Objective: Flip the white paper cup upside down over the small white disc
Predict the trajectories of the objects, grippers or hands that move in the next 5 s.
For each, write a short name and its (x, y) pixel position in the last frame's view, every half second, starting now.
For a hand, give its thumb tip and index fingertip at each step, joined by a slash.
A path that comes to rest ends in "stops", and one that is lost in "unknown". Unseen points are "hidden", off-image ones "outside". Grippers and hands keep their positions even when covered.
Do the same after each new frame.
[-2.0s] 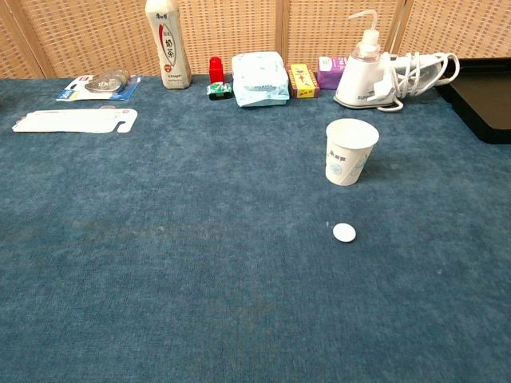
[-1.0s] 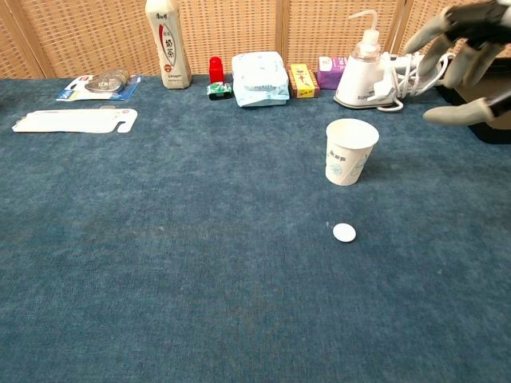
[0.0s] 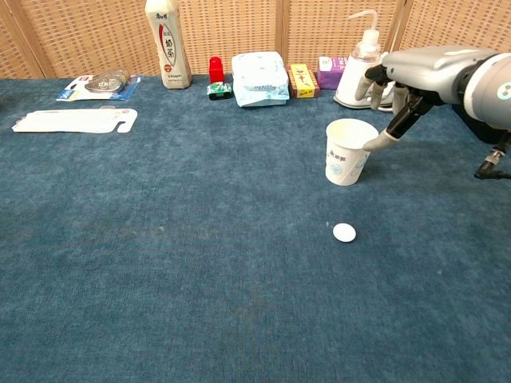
white paper cup: (350, 151) (350, 151) (350, 151) (349, 152) (317, 140) (326, 155) (348, 170) (349, 171) stops
five-fingered robot hand: (364, 148)/(357, 98) (359, 163)/(355, 117) (352, 160)/(350, 120) (342, 157)/(350, 120) (313, 142)/(331, 115) (329, 161)/(336, 128) (353, 176)/(344, 133) (362, 176)/(350, 136) (347, 188)/(338, 150) (331, 191)/(327, 158) (325, 188)/(331, 160)

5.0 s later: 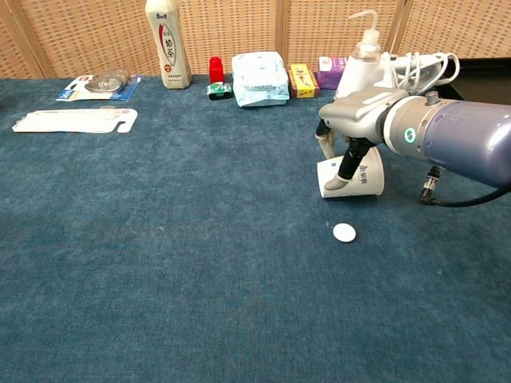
white paper cup: (351, 173) (335, 165) (320, 168) (325, 190) (326, 191) (329, 202) (336, 209) (338, 219) stops
five-fingered robot hand: (325, 188)/(331, 160) (307, 161)/(319, 140) (301, 149)/(313, 135) (310, 173)/(317, 156) (310, 175)/(317, 156) (316, 189)/(318, 165) (335, 191)/(330, 161) (349, 190)/(335, 144) (368, 149)/(360, 116) (423, 118)/(426, 95) (469, 116)/(477, 88)

